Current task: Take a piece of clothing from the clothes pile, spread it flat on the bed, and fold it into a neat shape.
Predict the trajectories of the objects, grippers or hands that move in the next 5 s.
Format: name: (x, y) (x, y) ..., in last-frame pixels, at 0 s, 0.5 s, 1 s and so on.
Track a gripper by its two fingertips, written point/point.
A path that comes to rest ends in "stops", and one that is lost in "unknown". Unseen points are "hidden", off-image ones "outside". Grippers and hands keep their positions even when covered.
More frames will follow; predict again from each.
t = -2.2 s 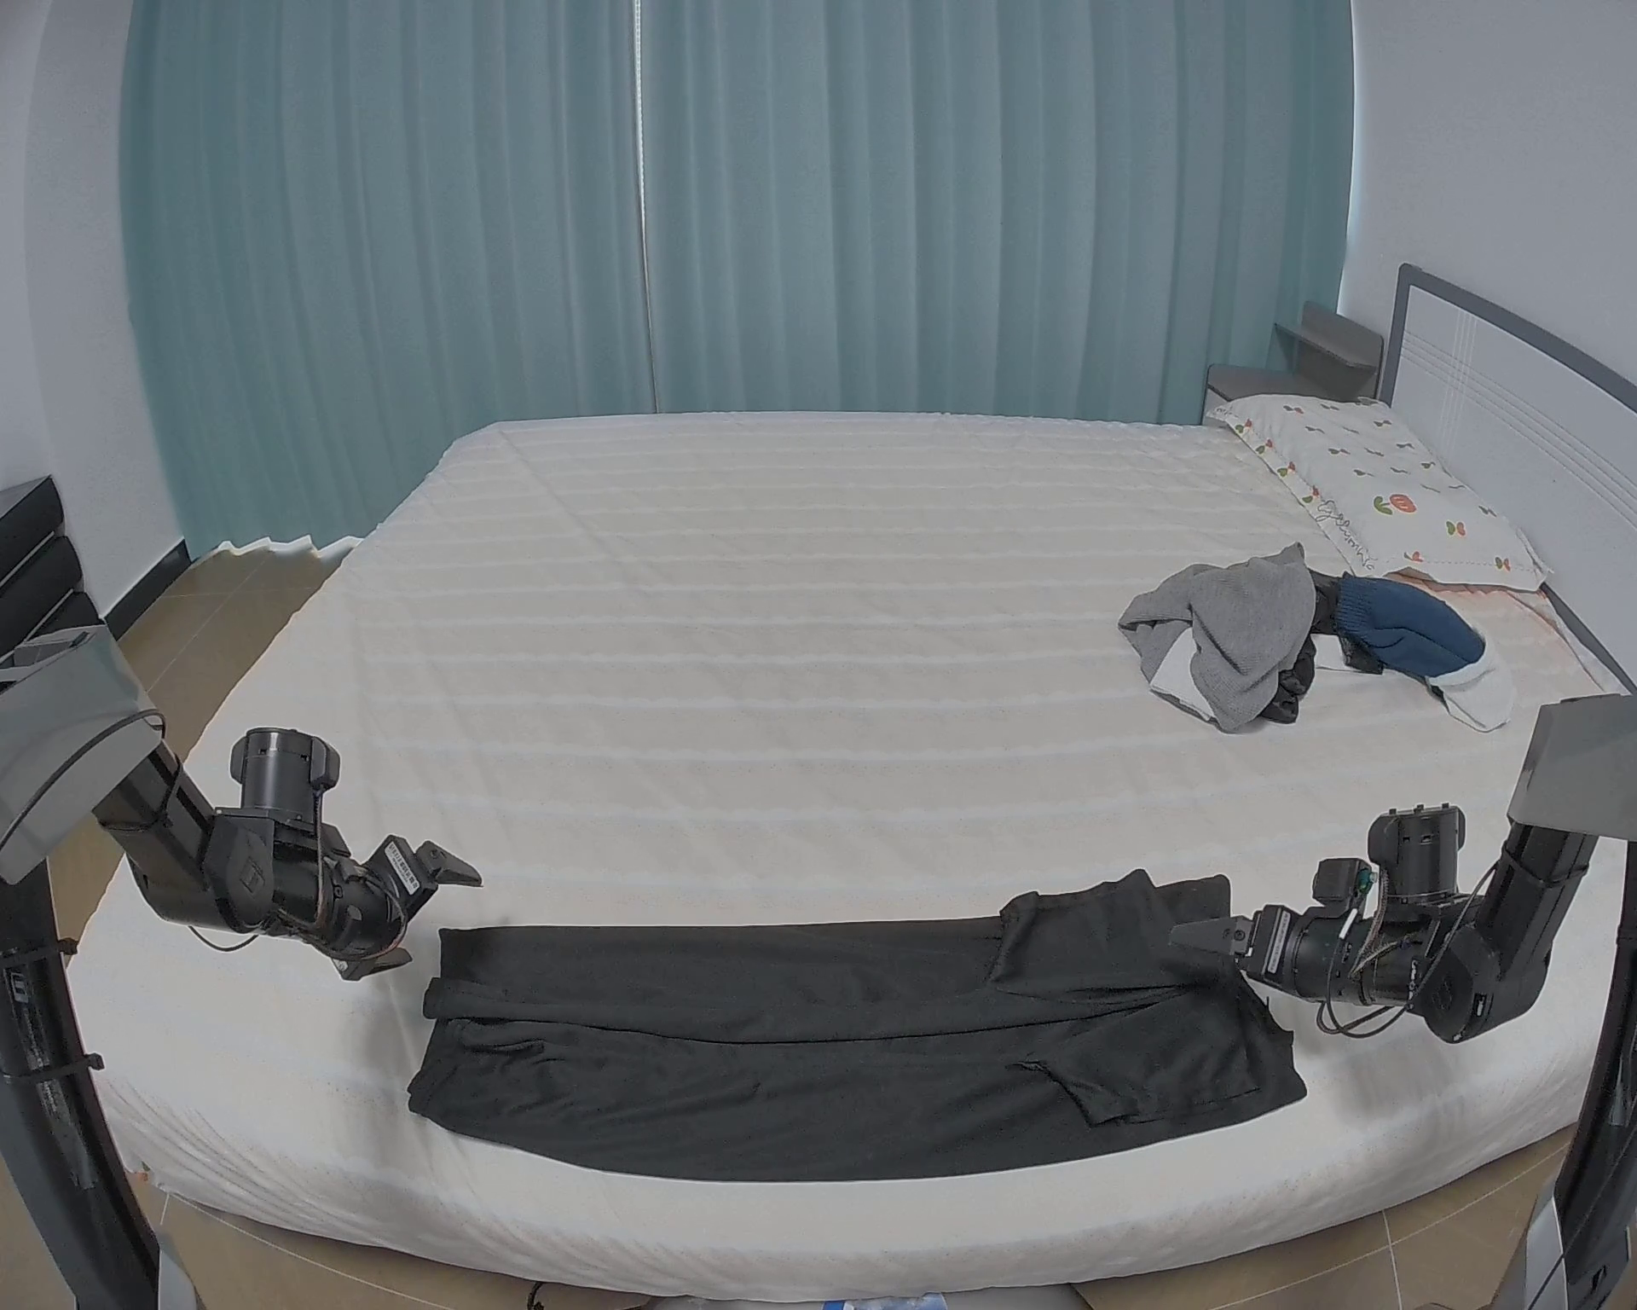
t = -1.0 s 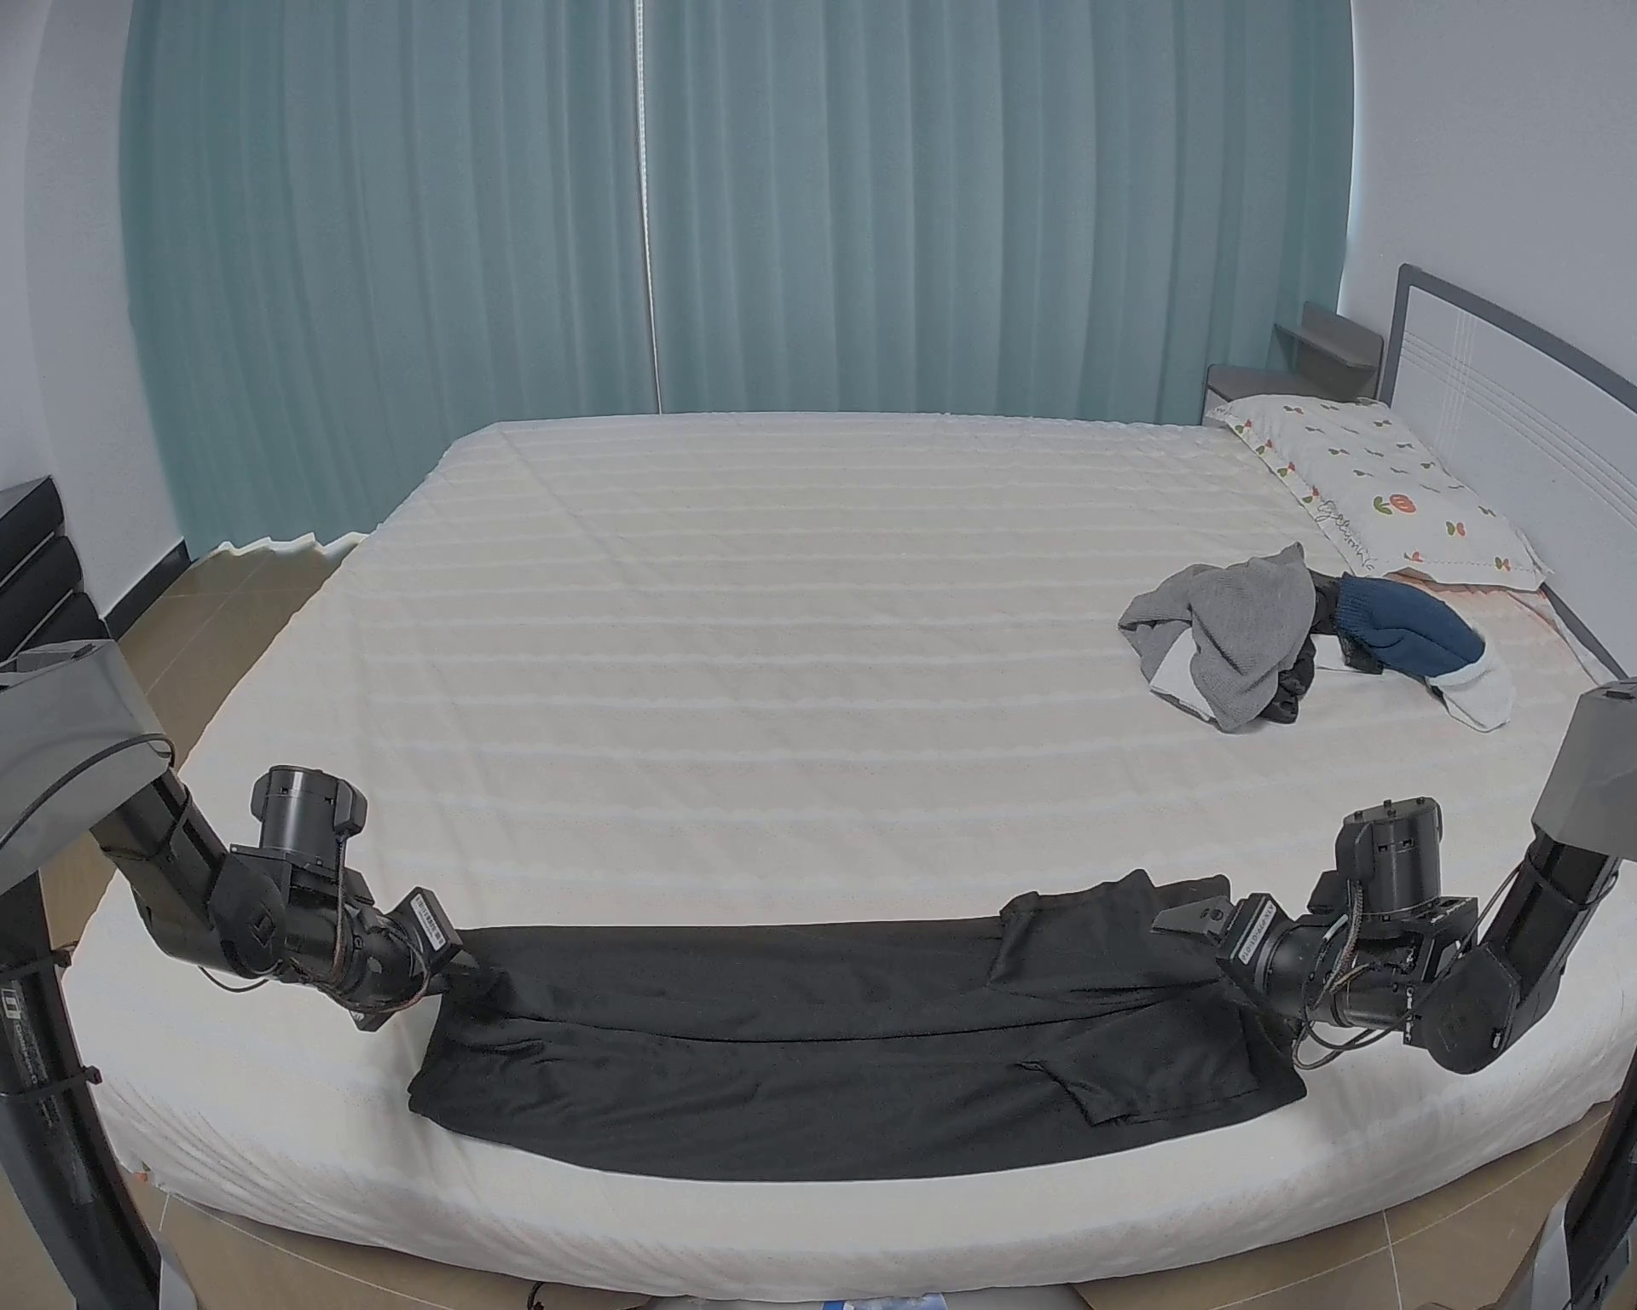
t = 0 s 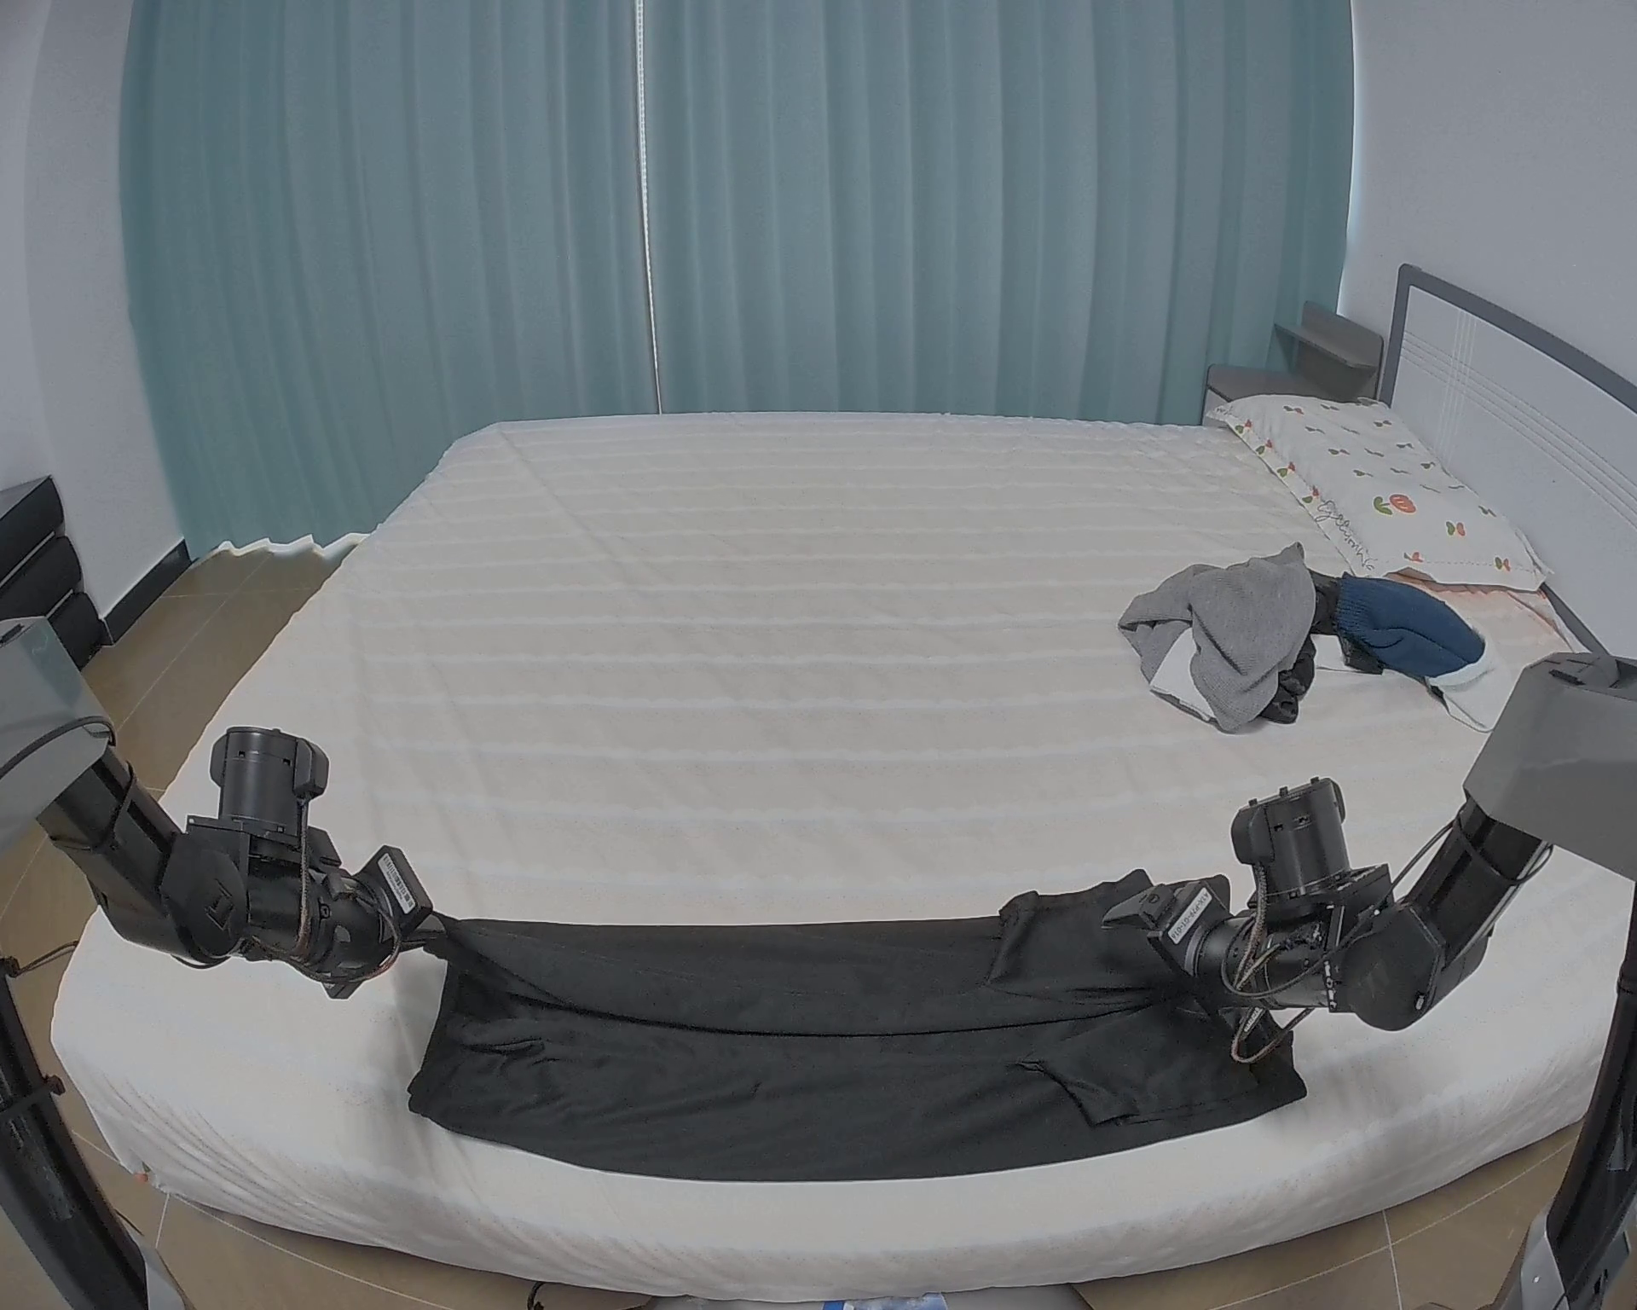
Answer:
robot's left gripper: (435, 934)/(440, 930) (435, 933)/(440, 929) (433, 919)/(437, 915) (421, 815)/(424, 811) (408, 923)/(412, 920) (414, 989)/(419, 987) (383, 1023)/(465, 987) (383, 957)/(464, 900) (437, 945)/(474, 918) (445, 922)/(449, 918) (443, 924)/(447, 920)
robot's right gripper: (1112, 908)/(1180, 992) (1114, 919)/(1154, 973) (1146, 926)/(1149, 931) (1151, 767)/(1154, 772) (1166, 899)/(1170, 903) (1157, 963)/(1161, 967) (1120, 929)/(1203, 992) (1180, 865)/(1254, 938) (1198, 853)/(1262, 927) (1190, 840)/(1247, 905) (1207, 855)/(1210, 859)

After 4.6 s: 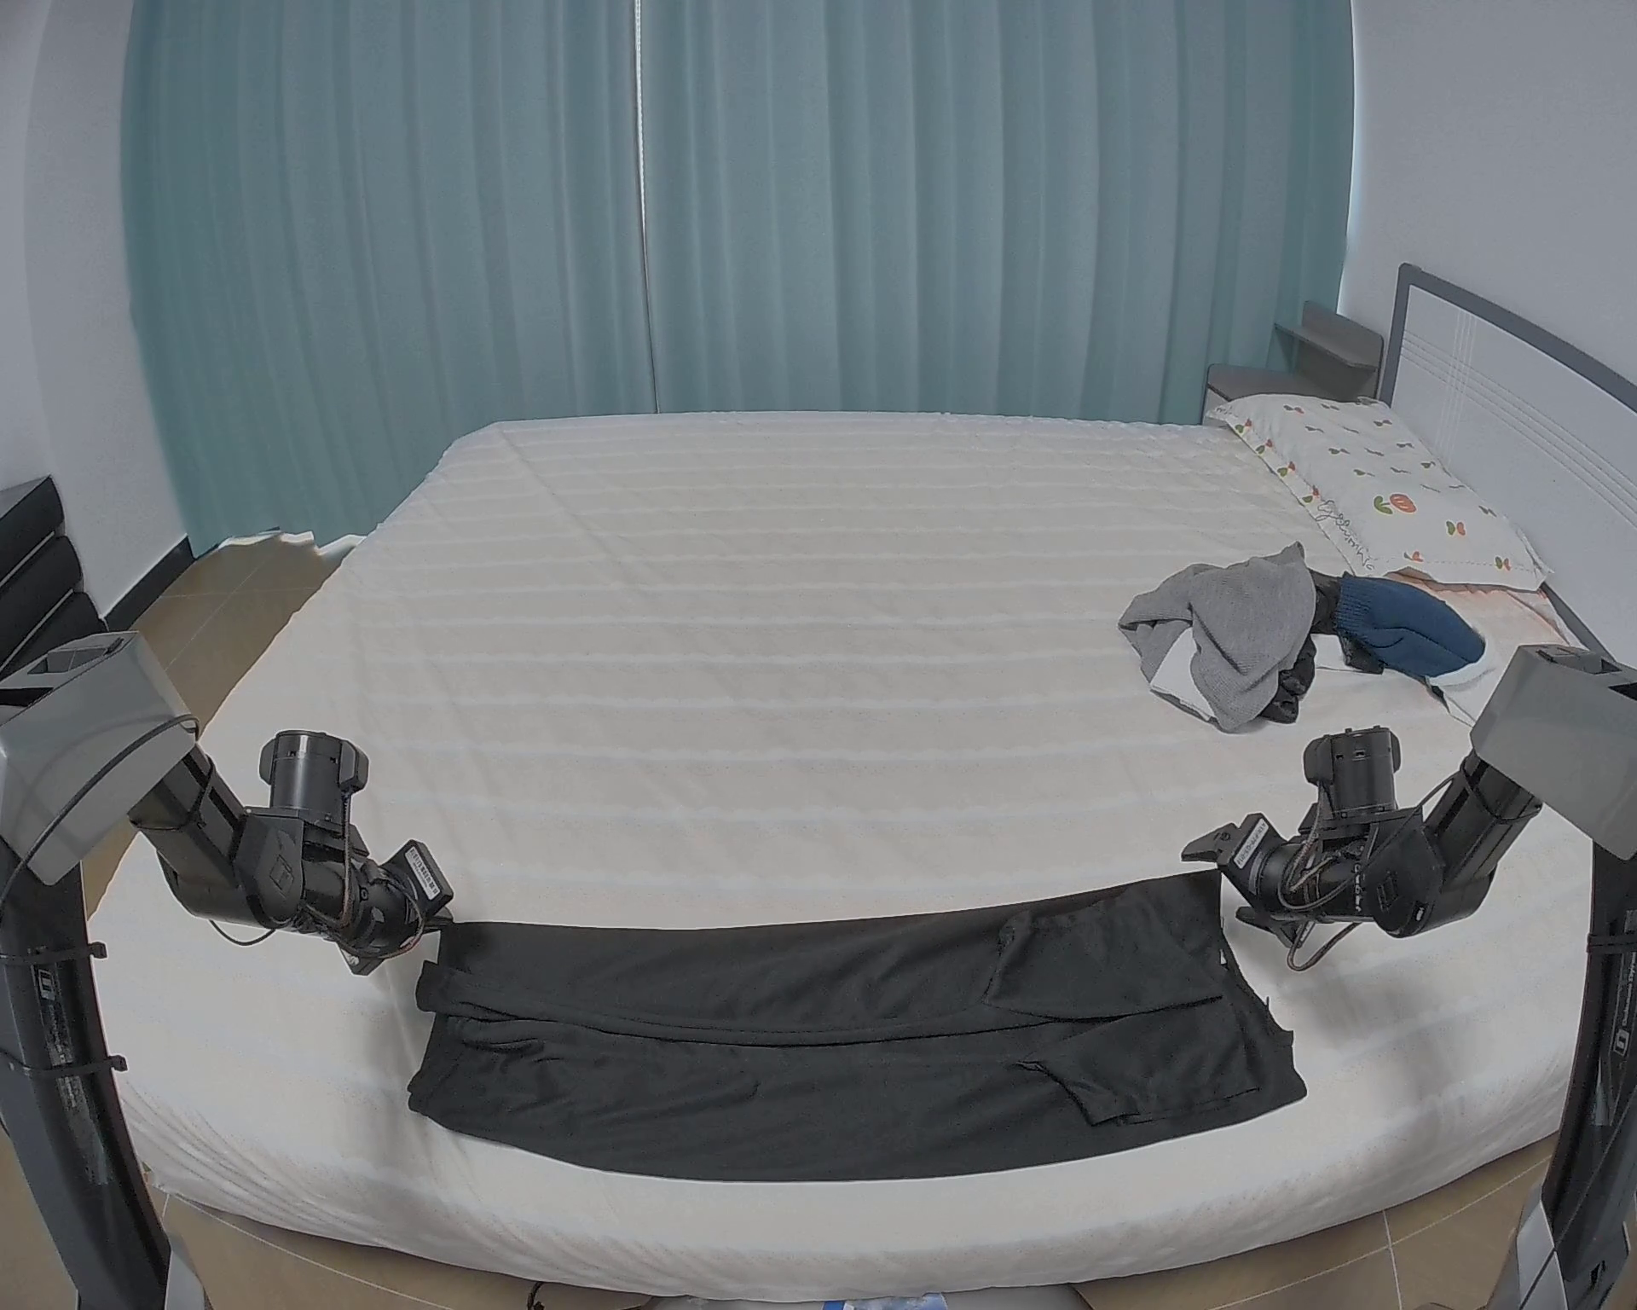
robot's left gripper: (443, 921)/(447, 918) (443, 924)/(448, 920) (403, 942)/(465, 881) (397, 1026)/(466, 953) (392, 1065)/(463, 1000) (415, 1078)/(453, 1050) (408, 1092)/(413, 1089) (394, 1102)/(410, 1093) (359, 1040)/(443, 986) (404, 1036)/(490, 981) (450, 1036)/(459, 1031)
robot's right gripper: (1194, 850)/(1234, 895) (1207, 850)/(1211, 854) (1189, 803)/(1246, 877) (1218, 842)/(1271, 923) (1234, 848)/(1279, 935) stops

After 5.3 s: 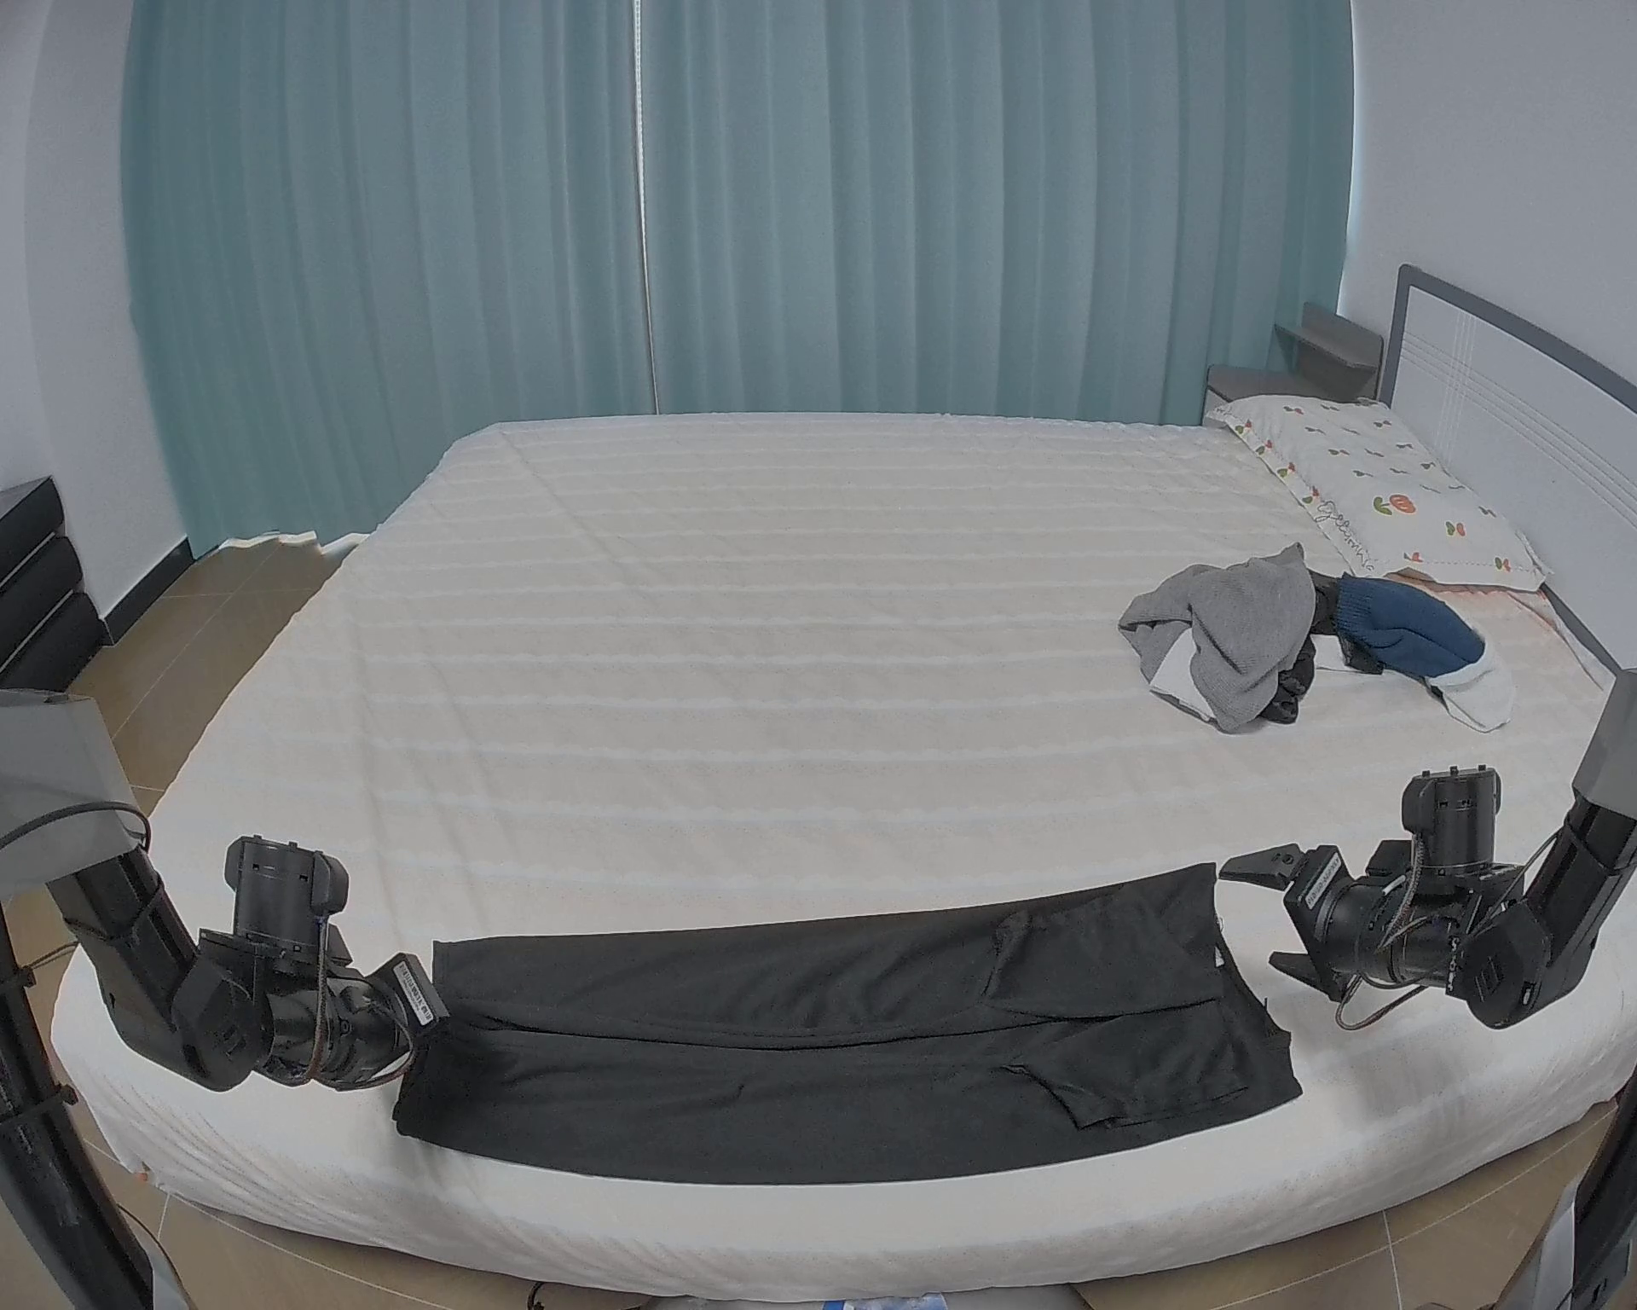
robot's left gripper: (434, 1024)/(439, 1021) (426, 1013)/(431, 1009) (432, 1017)/(437, 1014) (433, 1019)/(438, 1016) (437, 1021)/(441, 1018) (443, 1018)/(448, 1014) (447, 1018)/(452, 1014) (410, 1044)/(490, 985) (405, 1005)/(482, 945) (419, 997)/(505, 979) (420, 1014)/(507, 1007)
robot's right gripper: (1230, 863)/(1276, 948) (1222, 902)/(1280, 965) (1201, 963)/(1266, 1000) (1187, 986)/(1246, 1010) (1229, 998)/(1233, 999) (1237, 989)/(1241, 990) (1235, 988)/(1238, 990) (1209, 968)/(1267, 996) (1238, 931)/(1289, 974) stops

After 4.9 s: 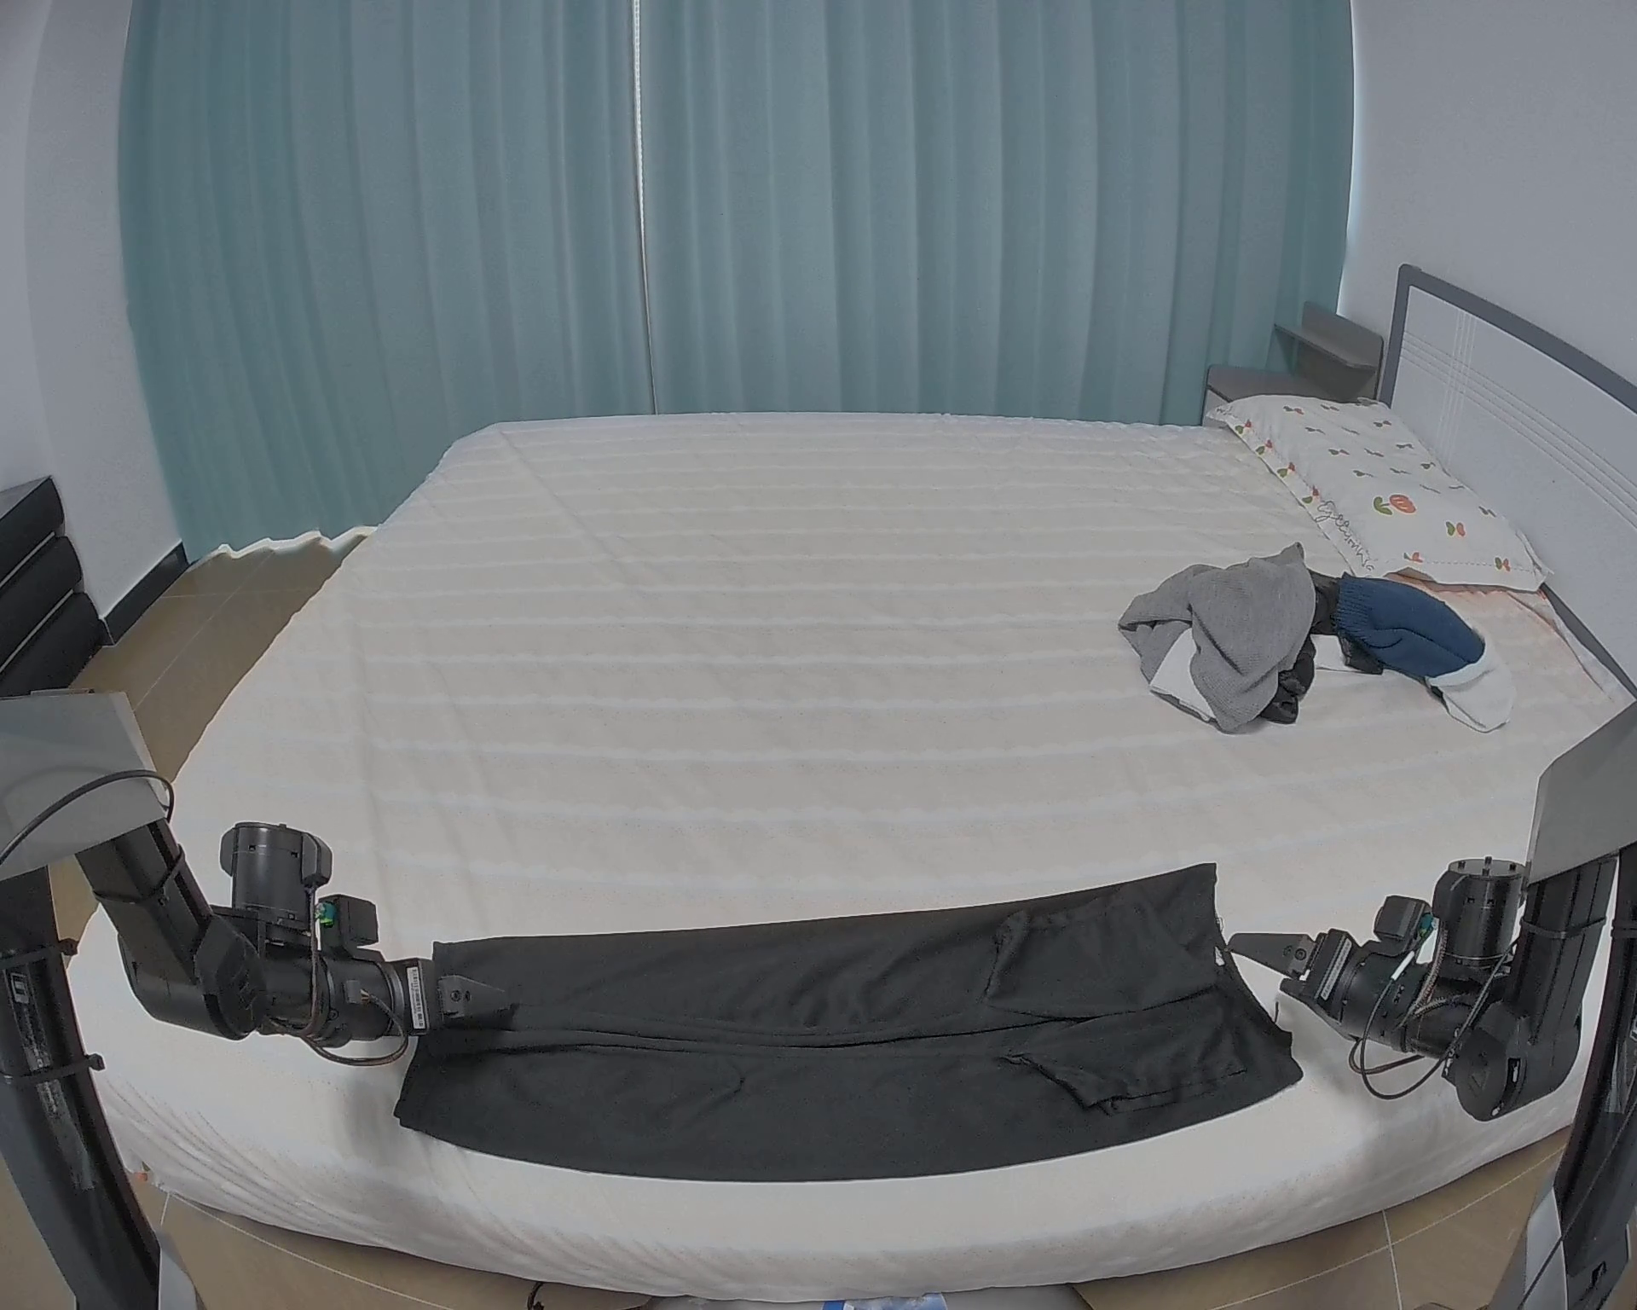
black shirt: (859, 1036) (859, 1036) (859, 1036) (859, 1036) (859, 1036) (859, 1037) (857, 1038) (841, 1035) (824, 1031) (822, 1006) (814, 992)
robot's left gripper: (418, 1011)/(504, 1003) (435, 1028)/(522, 1028) (448, 1024)/(536, 1016) (450, 1013)/(540, 1002) (455, 1026)/(545, 1016) (499, 1033)/(514, 1032) (487, 1014)/(496, 1013) (448, 979)/(456, 978) (441, 979)/(450, 978) (442, 970)/(450, 969) (464, 949)/(472, 946)
robot's right gripper: (1237, 931)/(1287, 974) (1235, 932)/(1285, 975) (1235, 932)/(1285, 974) (1236, 929)/(1286, 971) (1237, 928)/(1287, 970) (1239, 927)/(1289, 969) (1242, 924)/(1291, 968) (1244, 923)/(1293, 966) (1250, 904)/(1295, 954) stops

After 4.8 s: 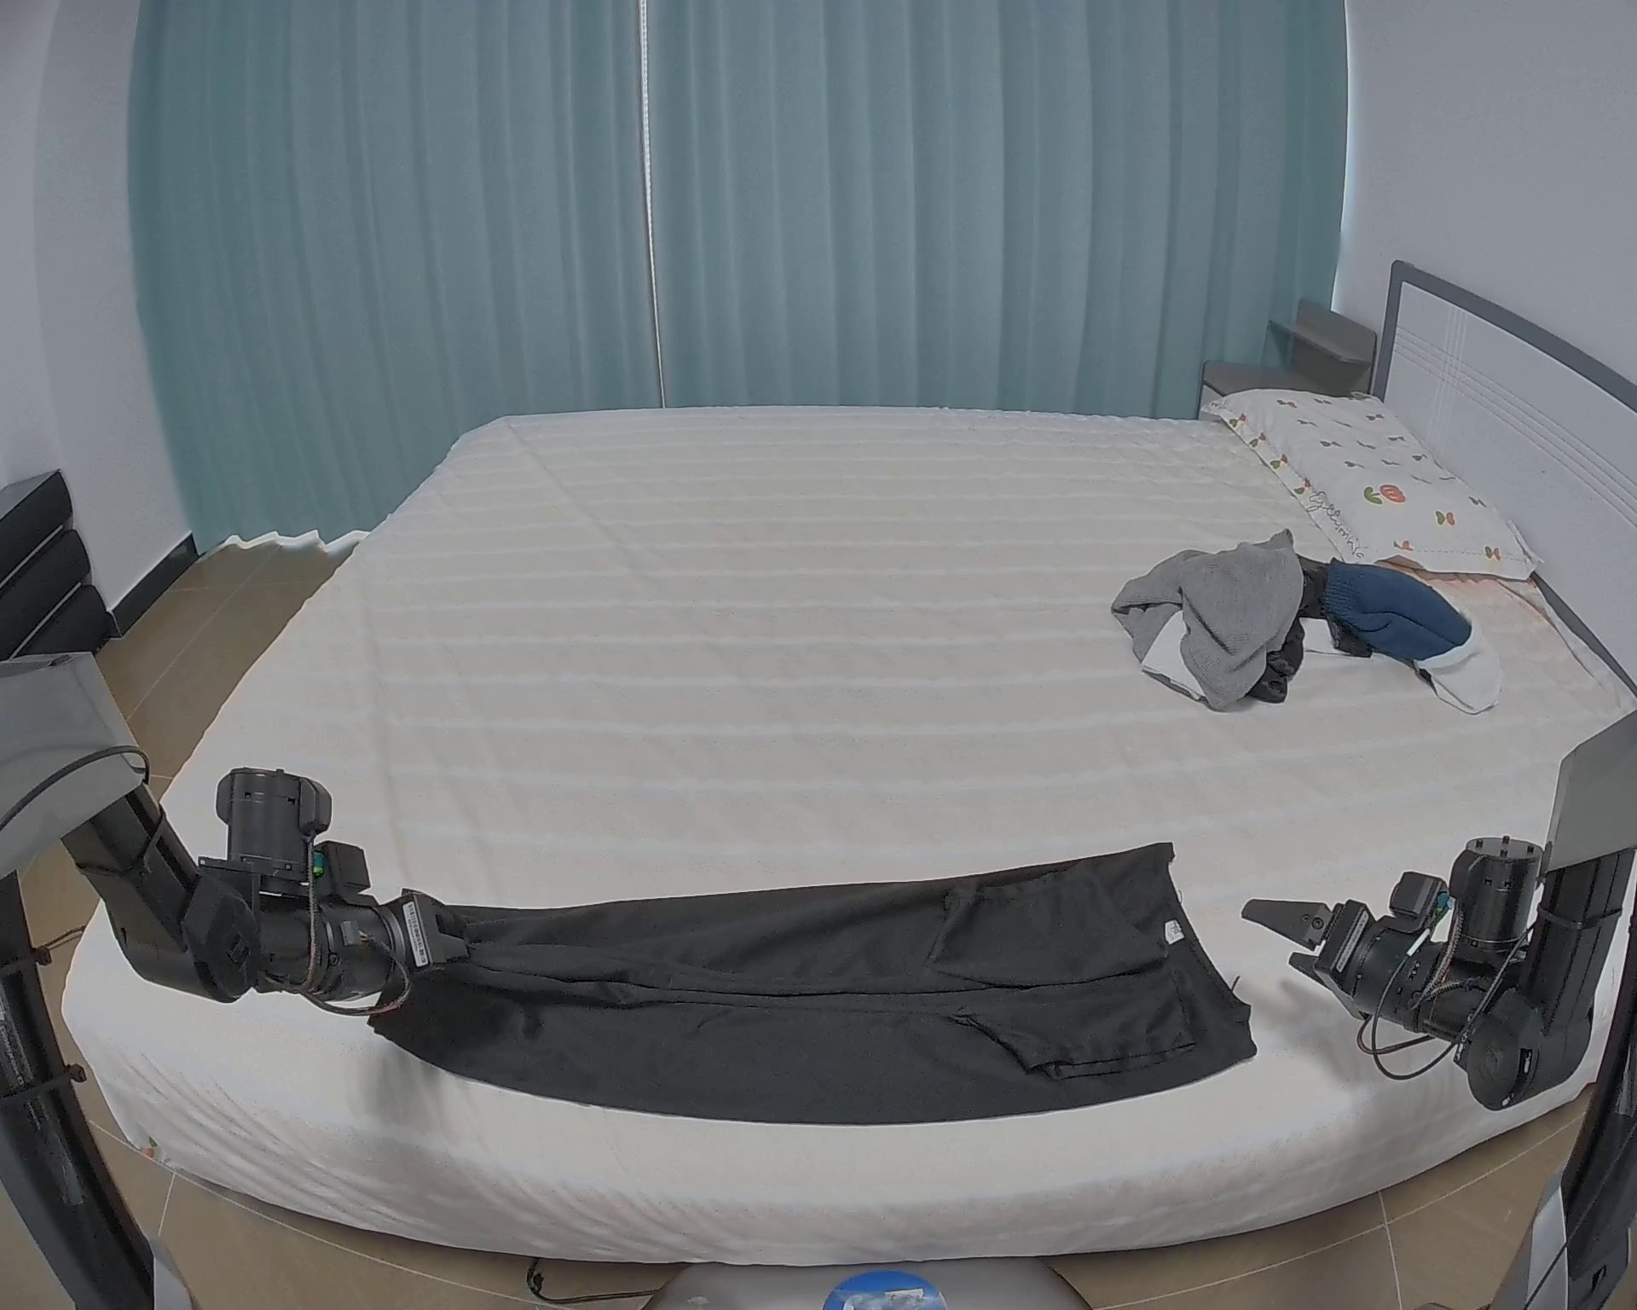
black shirt: (824, 993) (801, 990) (754, 982) (711, 992) (667, 1001) (632, 1008) (637, 1007) (652, 1006) (728, 1007) (852, 1010) (900, 1021)
robot's left gripper: (458, 952)/(466, 949) (476, 939)/(485, 935) (542, 899)/(552, 894) (643, 890)/(654, 886) (724, 918)/(736, 914) (703, 967)/(831, 923) (645, 942)/(771, 879) (552, 976)/(650, 891) (504, 995)/(580, 899) (499, 1009)/(571, 912) (499, 1018)/(574, 924)
robot's right gripper: (1252, 899)/(1297, 949) (1255, 897)/(1299, 948) (1256, 897)/(1300, 948) (1254, 900)/(1297, 951) (1251, 903)/(1295, 953) (1250, 905)/(1294, 954) (1232, 912)/(1280, 958) (1143, 911)/(1204, 945) (1054, 895)/(1138, 928) (1010, 862)/(1109, 876) (965, 904)/(1072, 889)

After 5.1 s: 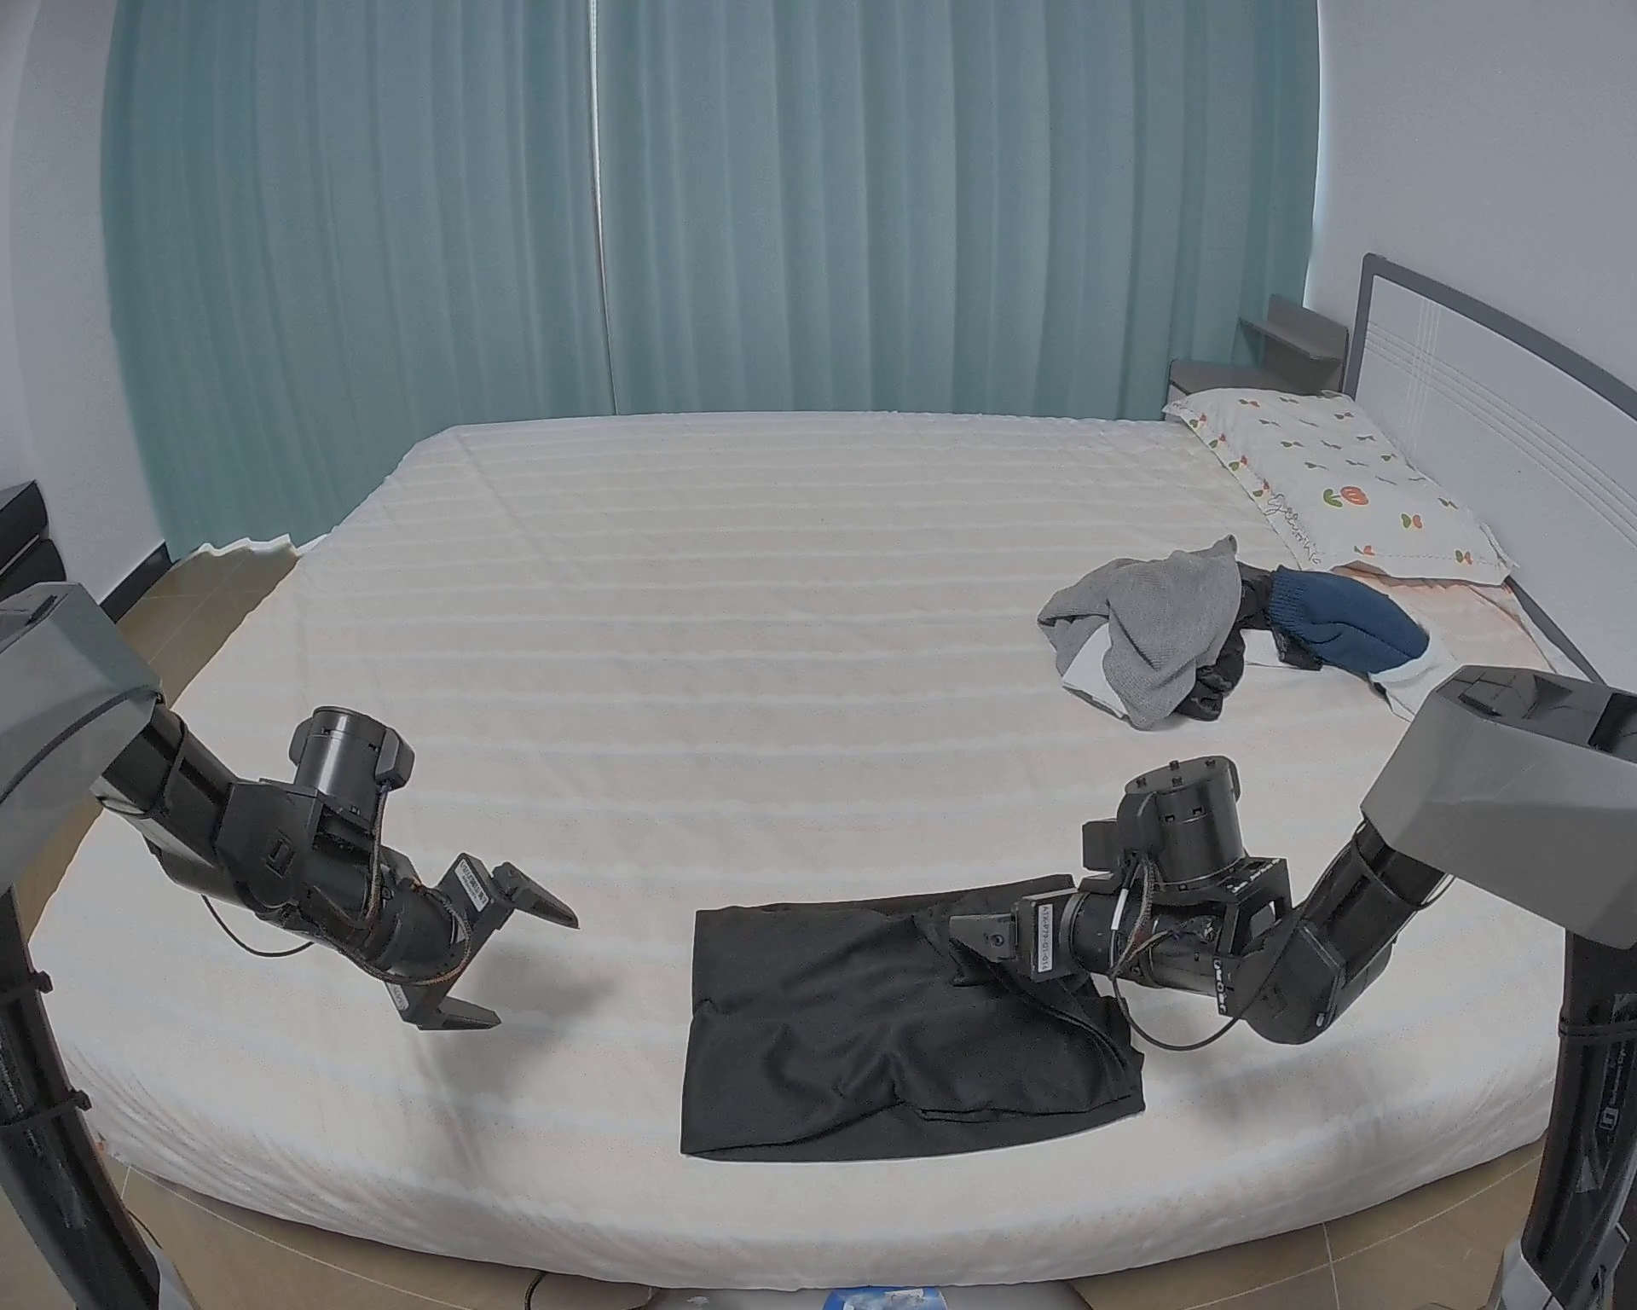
robot's right gripper: (961, 908)/(1068, 891) (982, 916)/(1017, 907) (1051, 869)/(1057, 868) (1098, 858)/(1104, 858) (1098, 881)/(1120, 883) (1076, 911)/(1159, 939) (1073, 1002)/(1156, 1022) (1055, 1034)/(1141, 1049) (1106, 1053)/(1111, 1054) (1137, 1054)/(1143, 1054) (1130, 1064)/(1168, 1067)

